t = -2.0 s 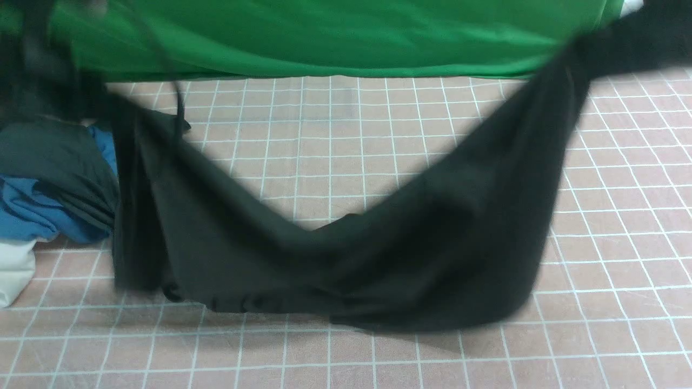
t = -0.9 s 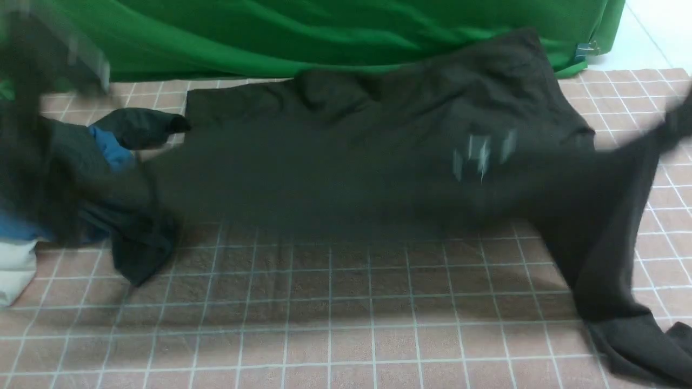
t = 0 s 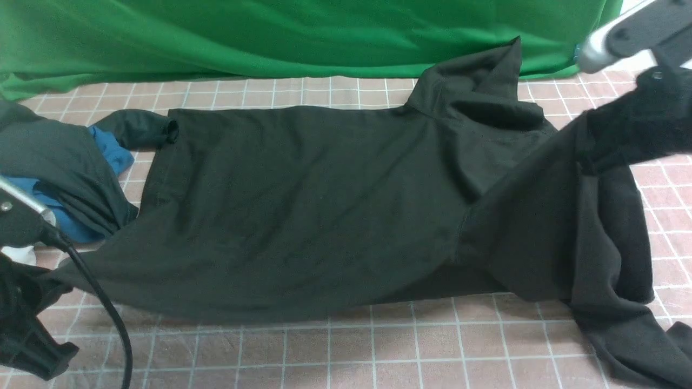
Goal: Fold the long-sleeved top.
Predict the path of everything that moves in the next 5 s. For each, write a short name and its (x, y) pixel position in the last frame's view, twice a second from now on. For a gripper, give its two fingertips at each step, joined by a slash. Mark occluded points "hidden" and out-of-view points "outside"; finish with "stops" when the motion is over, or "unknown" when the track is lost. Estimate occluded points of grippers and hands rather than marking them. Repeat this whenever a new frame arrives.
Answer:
black long-sleeved top: (395, 211) (389, 216) (389, 216) (385, 224) (381, 233) (378, 240) (374, 245) (367, 249) stops
robot's left gripper: (45, 286)/(50, 289) (58, 295)/(63, 298) (64, 298)/(69, 301) (69, 299)/(74, 302) (57, 288)/(62, 291) (55, 279)/(61, 282) (45, 299)/(50, 302) (6, 386)/outside (2, 336)/(7, 340) (21, 341)/(26, 345) (23, 343)/(28, 346)
robot's right gripper: (598, 126)/(602, 123) (626, 273)/(679, 252) (617, 342)/(670, 329) (616, 357)/(629, 354) outside outside outside outside (442, 255)/(445, 249) (413, 176)/(439, 149) (468, 272)/(494, 252)

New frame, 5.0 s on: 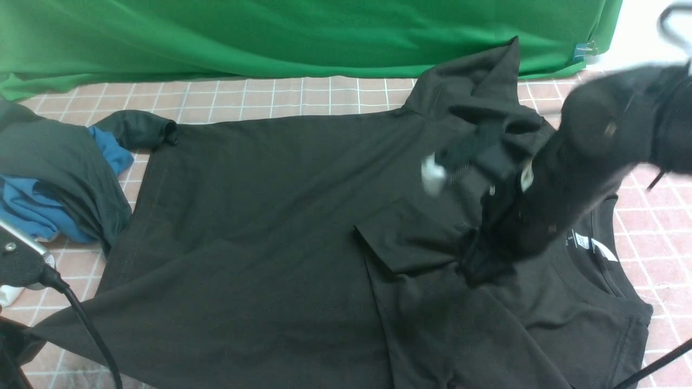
robot's left gripper: (23, 343)/(28, 346) (28, 343)/(33, 347) (33, 344)/(37, 348) (41, 345)/(45, 348) (41, 345)/(46, 349) (42, 343)/(47, 347) (43, 344)/(47, 347) (43, 343)/(48, 347) (50, 344)/(54, 348) (56, 347)/(61, 351) (58, 349)/(62, 352)
robot's right gripper: (468, 272)/(494, 252) (462, 260)/(476, 216) (460, 235)/(461, 231) (391, 153)/(395, 152) (367, 97)/(408, 92) (417, 235)/(419, 233) (395, 209)/(396, 208) (353, 116)/(358, 114) (454, 204)/(466, 198) (357, 275)/(392, 251) (354, 242)/(380, 227)

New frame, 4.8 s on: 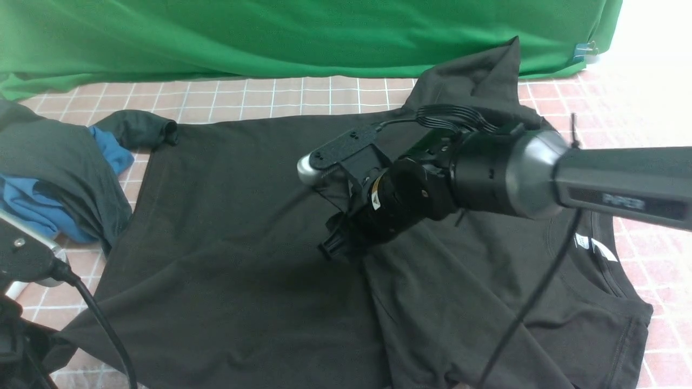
robot's right gripper: (340, 246)/(372, 226) (362, 240)/(374, 233) (359, 218)/(361, 216) (321, 274)/(328, 266) (331, 138)/(380, 128) (339, 165)/(378, 167) (343, 173)/(366, 173) (329, 126)/(334, 125) (242, 143)/(255, 141) (237, 188)/(270, 170) (512, 387)/(530, 350)

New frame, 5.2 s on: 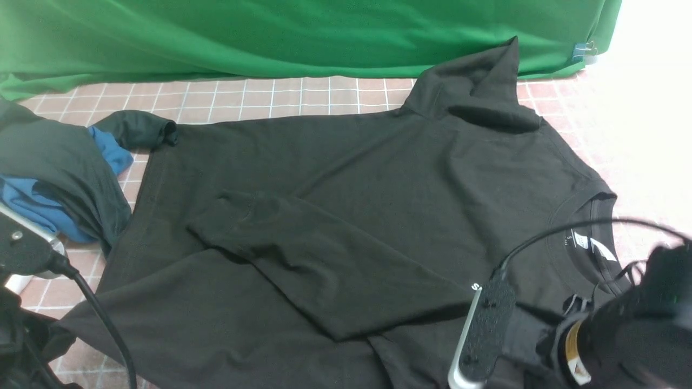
black long-sleeved top: (365, 251) (368, 252) (370, 255) (380, 261) stops
robot's left gripper: (56, 337)/(61, 340) (57, 336)/(62, 339) (50, 359)/(55, 362) outside outside stops
robot's right gripper: outside/(536, 370) outside/(517, 376) outside outside (502, 379)/(526, 330) (281, 236)/(310, 205) (255, 248)/(283, 217) (256, 239)/(262, 232) (228, 178)/(230, 176) (245, 217)/(271, 190) (420, 264)/(439, 242)

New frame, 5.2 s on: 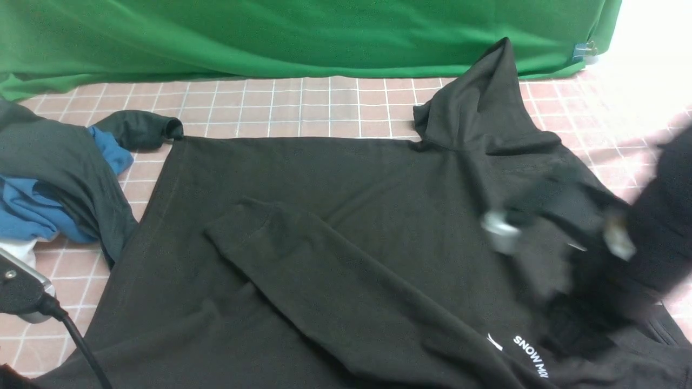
black long-sleeved top: (382, 263) (382, 263) (385, 265) (389, 266) (391, 268) (391, 268) (391, 268) (391, 268) (391, 267) (389, 272) (387, 277)
robot's left gripper: outside (30, 385)/(35, 388) (39, 385)/(44, 388) outside outside outside outside outside outside outside outside
robot's right gripper: (547, 337)/(580, 310) outside/(669, 388) outside outside outside (546, 119)/(583, 118) (504, 40)/(540, 42) (498, 53)/(508, 53) (489, 64)/(492, 64) (474, 145)/(476, 144) (486, 205)/(529, 196)

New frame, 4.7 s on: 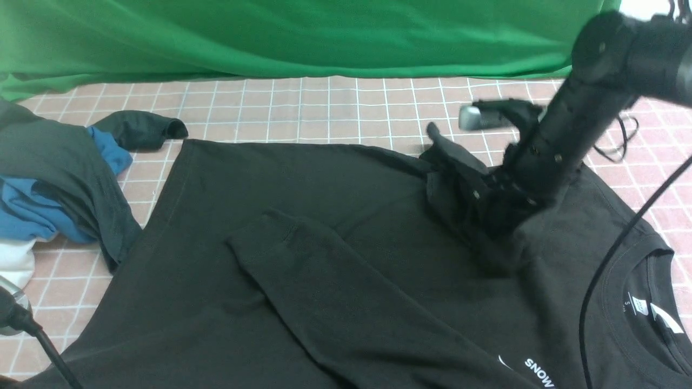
robot's right gripper: (489, 228)/(499, 227) (474, 138)/(516, 132) (471, 188)/(498, 178) (418, 135)/(447, 119) (431, 142)/(439, 139) (446, 70)/(451, 68) (360, 89)/(364, 85) (330, 155)/(332, 149) (300, 192)/(300, 184) (341, 126)/(361, 100) (263, 277)/(273, 241)

